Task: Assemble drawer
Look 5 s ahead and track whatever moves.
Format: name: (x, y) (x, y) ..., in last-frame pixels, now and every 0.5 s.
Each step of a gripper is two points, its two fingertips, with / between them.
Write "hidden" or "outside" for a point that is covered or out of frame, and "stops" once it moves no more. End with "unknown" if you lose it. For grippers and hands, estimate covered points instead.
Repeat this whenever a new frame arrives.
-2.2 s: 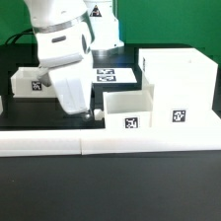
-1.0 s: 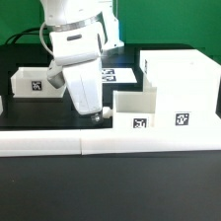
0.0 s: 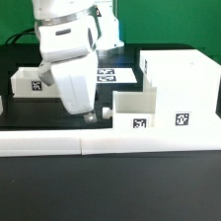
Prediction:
white drawer with knob: (136, 112) (136, 112) (137, 112) (140, 112) (141, 112) (141, 112) (141, 112) (141, 113) (143, 113) (144, 113) (145, 113)
gripper: (91, 120)/(92, 102) (107, 120)/(107, 102) (104, 120)/(103, 103) (113, 120)/(111, 102) (105, 122)/(103, 104) (90, 118)/(91, 100) (103, 119)/(105, 102) (100, 120)/(103, 103) (102, 119)/(101, 102) (105, 120)/(109, 101) (105, 120)/(109, 102)

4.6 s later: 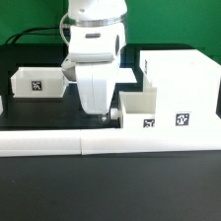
white drawer with knob: (145, 113) (145, 113) (148, 113) (148, 113) (163, 113) (166, 113) stops
gripper: (105, 120)/(109, 101) (105, 120)/(109, 102) (107, 120)/(111, 101) (108, 120)/(113, 102) (117, 121)/(114, 103) (127, 123)/(127, 105) (115, 116)/(119, 100) (115, 107)/(121, 95) (103, 95)/(114, 87) (100, 90)/(115, 84) (85, 79)/(114, 75)

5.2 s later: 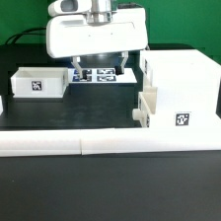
white drawer with knob: (40, 82) (40, 82) (40, 82) (40, 82) (40, 82) (40, 82) (40, 82) (43, 82) (60, 73) (74, 68) (78, 74)
gripper: (86, 78)/(116, 75) (72, 75)/(103, 72) (57, 63)/(88, 60) (53, 64)/(83, 62) (51, 77)/(81, 76) (52, 84)/(81, 83) (62, 84)/(72, 84) (66, 84)/(68, 84) (83, 74)/(85, 74) (99, 67)/(101, 66) (96, 71)/(98, 70)

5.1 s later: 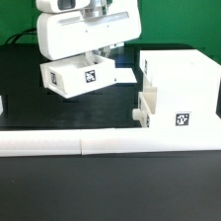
white drawer with knob: (78, 75) (88, 77) (96, 79) (102, 82) (105, 85) (106, 87) (110, 88) (119, 90) (120, 90) (120, 91) (121, 92)
gripper: (97, 72)/(98, 72) (96, 75)/(97, 74) (92, 75)/(93, 75) (92, 77)/(92, 76) (95, 83)/(95, 82) (95, 83)/(95, 82) (101, 86)/(101, 85) (108, 86)/(108, 85) (108, 87)/(108, 86) (109, 87)/(109, 86) (110, 87)/(110, 87)

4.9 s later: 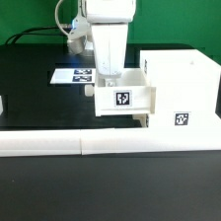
gripper: (109, 87)/(109, 86) (109, 88)/(109, 87) (111, 89)/(111, 89) (111, 90)/(111, 89) (114, 89)/(114, 89) stops

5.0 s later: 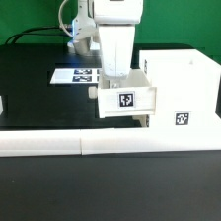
white drawer with knob: (125, 93) (125, 93) (126, 93) (126, 93) (130, 93) stops
gripper: (114, 89)/(114, 88) (113, 89)/(113, 88) (112, 89)/(112, 88) (112, 89)/(112, 88) (115, 89)/(115, 88) (116, 89)/(116, 88) (119, 90)/(117, 84) (114, 74)/(111, 63) (81, 63)/(81, 53) (67, 86)/(66, 72) (83, 94)/(83, 79)

